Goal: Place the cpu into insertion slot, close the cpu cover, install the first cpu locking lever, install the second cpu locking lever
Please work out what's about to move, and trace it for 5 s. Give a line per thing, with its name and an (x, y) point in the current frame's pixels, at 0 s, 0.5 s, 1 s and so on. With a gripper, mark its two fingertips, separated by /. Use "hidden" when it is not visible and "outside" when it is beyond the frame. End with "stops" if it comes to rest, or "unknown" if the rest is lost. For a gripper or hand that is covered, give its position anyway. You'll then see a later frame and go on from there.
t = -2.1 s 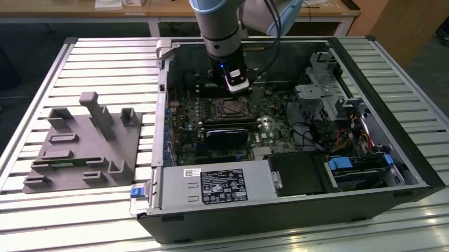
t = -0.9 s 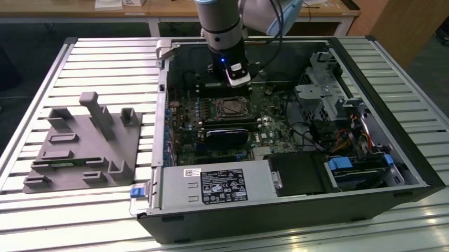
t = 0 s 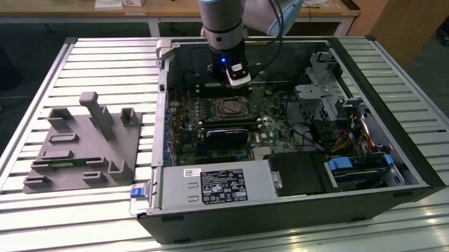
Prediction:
gripper: (236, 95)/(235, 95) (237, 97)/(236, 97) (237, 98)/(236, 98) (237, 100)/(236, 99) (236, 101)/(236, 101) (236, 103)/(236, 103) (234, 104)/(234, 104) (233, 105)/(232, 105) (233, 105)/(232, 104) (233, 102)/(233, 102) (233, 100)/(233, 100)

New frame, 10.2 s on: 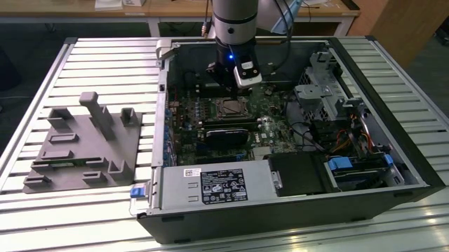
gripper: (236, 101)/(236, 101) (236, 100)/(236, 100) (237, 102)/(236, 102) (237, 105)/(237, 104) (238, 107)/(237, 107) (238, 108)/(238, 108) (238, 110)/(237, 110) (237, 111)/(236, 111) (234, 113)/(234, 113) stops

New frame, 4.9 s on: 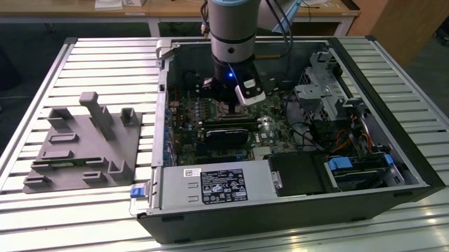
gripper: (233, 114)/(233, 114) (232, 115)/(232, 115) (231, 115)/(230, 115) (230, 115)/(230, 115) (230, 115)/(230, 115) (230, 116)/(230, 116) (230, 117)/(230, 117) (229, 117)/(229, 117) (228, 118)/(227, 118) stops

